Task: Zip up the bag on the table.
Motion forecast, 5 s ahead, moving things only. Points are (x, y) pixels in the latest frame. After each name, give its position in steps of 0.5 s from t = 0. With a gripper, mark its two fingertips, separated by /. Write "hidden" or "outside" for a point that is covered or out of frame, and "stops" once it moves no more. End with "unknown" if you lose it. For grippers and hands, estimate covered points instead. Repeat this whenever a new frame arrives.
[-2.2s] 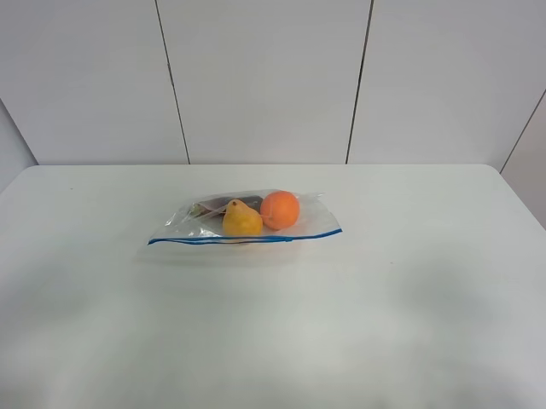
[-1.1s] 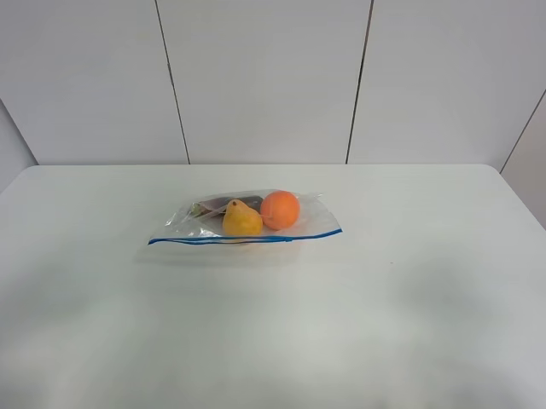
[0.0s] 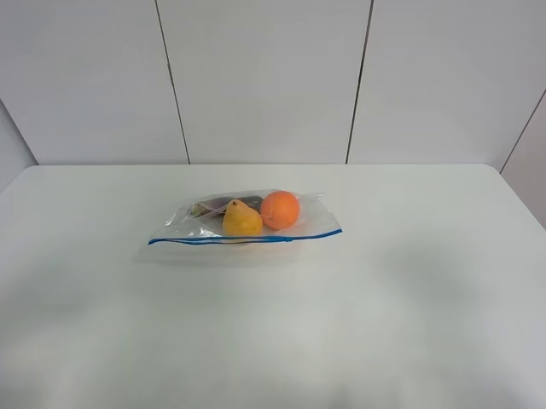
right gripper: outside outside (400, 221)/(422, 242) (351, 226)/(369, 248) (318, 222)/(336, 241) (315, 223)/(331, 242) (312, 225)/(326, 243) (311, 223)/(321, 236) (311, 221)/(315, 228) (308, 218)/(311, 222) (305, 212)/(308, 217)

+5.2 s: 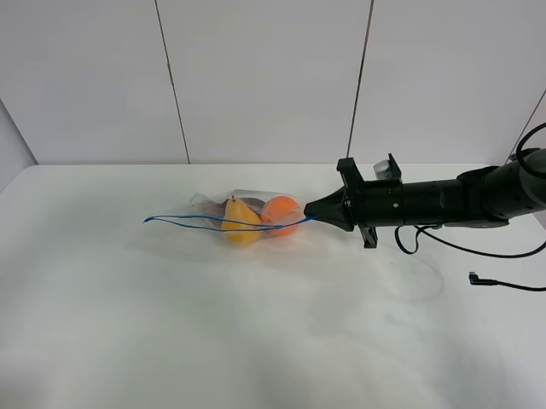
left gripper: outside outside (206, 289)/(186, 247) (240, 297)/(219, 257) (287, 297)/(267, 256) (285, 269)/(269, 233) (275, 252)/(261, 220) (280, 250)/(266, 219) (297, 253)/(281, 219) (299, 255)/(283, 220) (294, 244)/(288, 231)
right gripper: (304, 210)/(307, 216) (304, 211)/(307, 216) (304, 213)/(307, 218) (304, 214)/(307, 220) (304, 216)/(307, 221) (303, 221)/(307, 226) stops

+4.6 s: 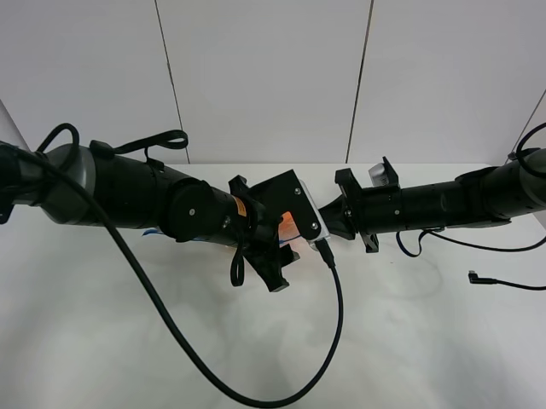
left gripper: (299, 255)/(284, 221) (293, 242)/(289, 233) (292, 239)/(290, 237) (239, 240)/(239, 237) (188, 234)/(187, 231) (155, 229)/(154, 227) (145, 227)/(143, 222) (150, 230)/(147, 219) (111, 180)/(110, 168) (71, 131)/(72, 117) (19, 101)/(20, 82)

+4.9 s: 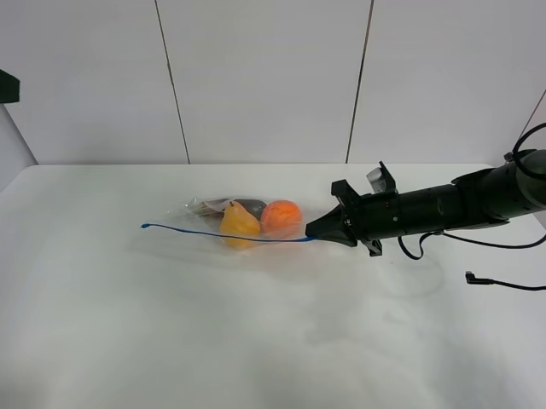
right gripper: (305, 230)/(308, 235) (306, 231)/(309, 236) (306, 232)/(309, 238) (307, 234)/(310, 239) (308, 236)/(311, 241) (308, 237)/(311, 242) (308, 236)/(311, 241) (300, 229)/(323, 249) (384, 193)/(416, 203) outside outside

